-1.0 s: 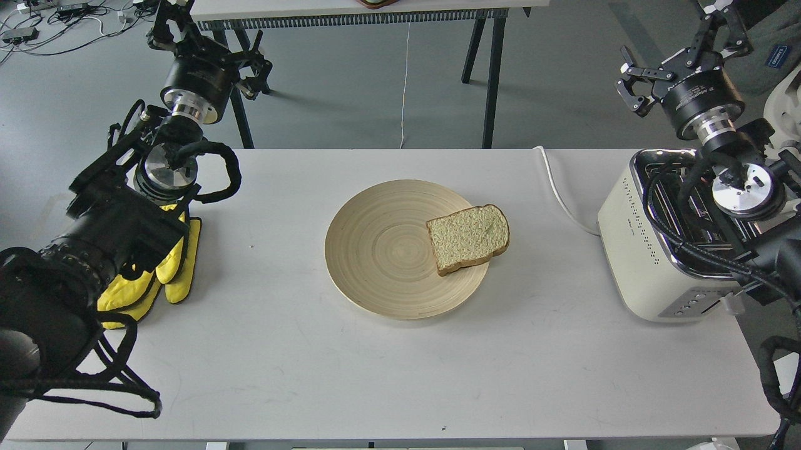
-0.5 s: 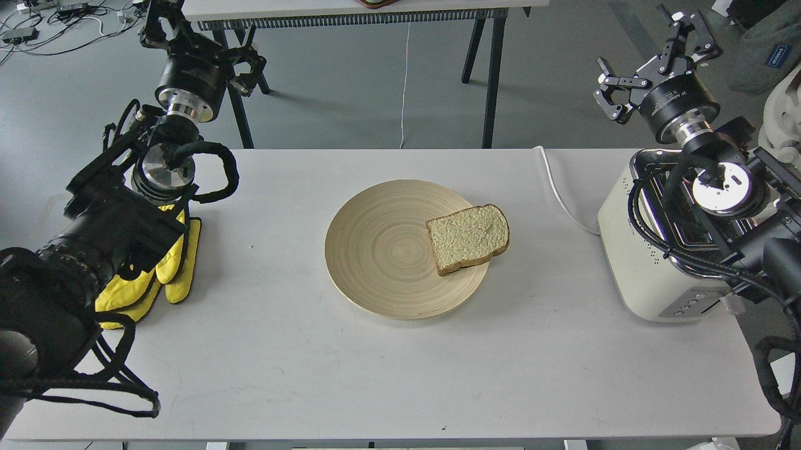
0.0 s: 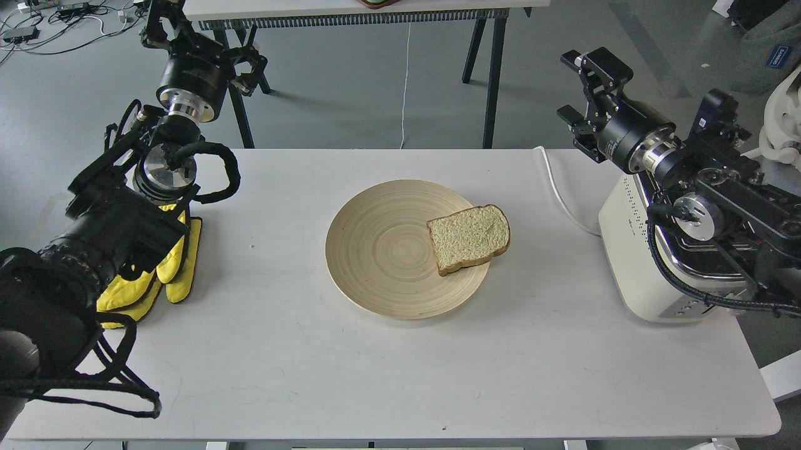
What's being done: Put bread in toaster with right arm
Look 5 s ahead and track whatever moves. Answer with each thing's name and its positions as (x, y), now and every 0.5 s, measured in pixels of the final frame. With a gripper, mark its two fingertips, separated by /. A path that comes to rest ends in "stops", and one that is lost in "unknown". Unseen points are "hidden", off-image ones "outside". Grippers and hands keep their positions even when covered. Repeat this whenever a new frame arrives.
slice of bread: (468, 239) (468, 239) (468, 239) (468, 239) (468, 239) (471, 221) (529, 175) (623, 168) (711, 162) (705, 180) (689, 202)
robot's right gripper: (575, 48)/(567, 98) (535, 171)/(562, 193) (501, 216)/(523, 228) (500, 222)/(516, 231) (496, 229)/(507, 236) (497, 227)/(497, 227) (563, 133)/(563, 133) (729, 94)/(729, 94) (755, 141)/(755, 141) (752, 157)/(752, 157) (716, 170)/(755, 172)

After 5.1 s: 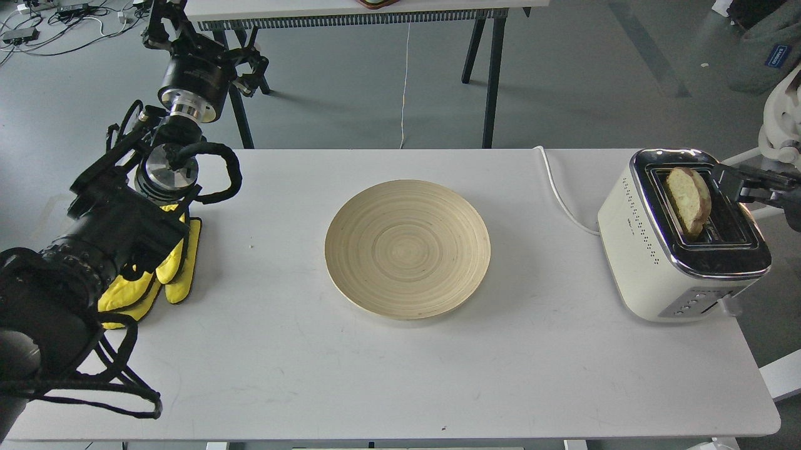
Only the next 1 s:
robot's right gripper: (712, 170)/(753, 171) (669, 48)/(699, 81) outside/(611, 1)

